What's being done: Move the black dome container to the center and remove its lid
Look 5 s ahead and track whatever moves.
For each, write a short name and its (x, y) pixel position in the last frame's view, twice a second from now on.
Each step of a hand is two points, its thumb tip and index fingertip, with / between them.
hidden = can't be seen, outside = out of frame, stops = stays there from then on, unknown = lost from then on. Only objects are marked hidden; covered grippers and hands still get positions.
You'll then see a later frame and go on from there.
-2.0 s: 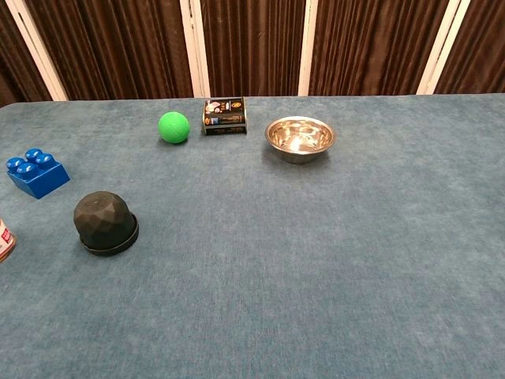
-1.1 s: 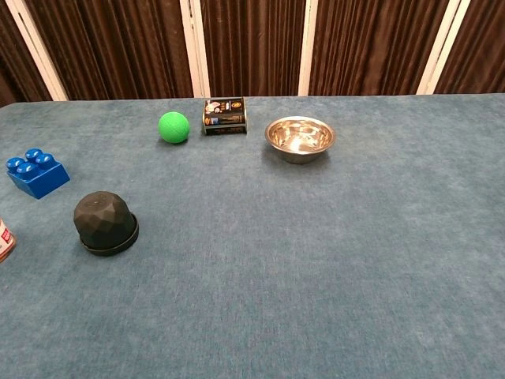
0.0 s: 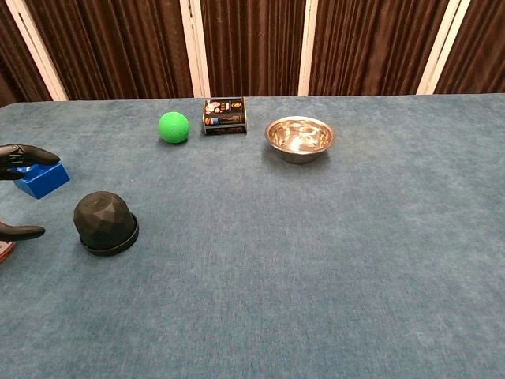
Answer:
five-fingered robot hand: (43, 231)/(59, 159) (72, 240)/(84, 173) (79, 243)/(88, 180) (86, 248)/(97, 185) (89, 249)/(101, 186) (97, 249)/(109, 186) (107, 250)/(119, 189) (108, 253)/(121, 191) (100, 256)/(115, 192) (101, 255)/(116, 194) (109, 252)/(123, 198)

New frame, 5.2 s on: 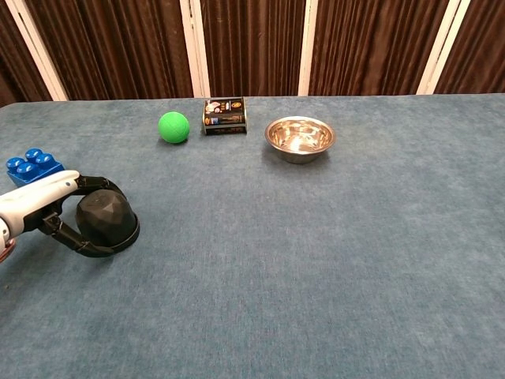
black faceted dome lid: (106, 219) (105, 218) (105, 204) (99, 161) (99, 99) (140, 127) (158, 138) (150, 125) (157, 120) (188, 139) (168, 137)
black round base tray: (110, 231) (110, 230) (111, 216) (106, 172) (102, 107) (145, 140) (166, 154) (157, 140) (165, 134) (202, 156) (175, 151)
five-fingered robot hand: (113, 251)/(125, 199) (114, 250)/(121, 197) (113, 237)/(119, 181) (107, 198)/(117, 137) (97, 139)/(122, 69) (146, 166)/(151, 98) (168, 171)/(159, 109) (157, 158)/(153, 95) (164, 150)/(158, 94) (200, 161)/(176, 115) (179, 175)/(172, 105)

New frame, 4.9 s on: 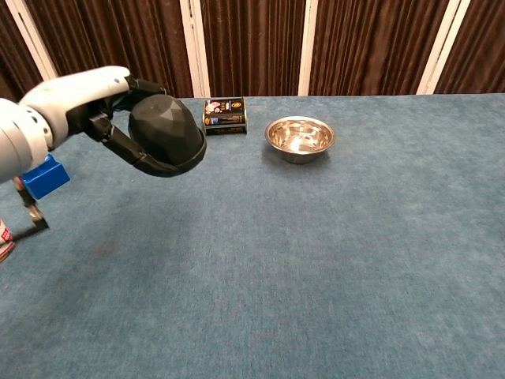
black faceted dome lid: (166, 131) (178, 159) (193, 191) (194, 194) (184, 209) (184, 209) (186, 205) (213, 187) (262, 204) (275, 227) (275, 227)
black round base tray: (173, 145) (184, 173) (196, 204) (197, 208) (186, 225) stops
five-fingered robot hand: (177, 171)/(169, 99) (189, 194)/(183, 131) (200, 223)/(198, 165) (200, 227)/(203, 168) (191, 220)/(200, 171) (191, 219)/(197, 170) (190, 217)/(198, 176) (217, 202)/(223, 159) (258, 209)/(264, 170) (254, 216)/(258, 163) (218, 193)/(234, 122)

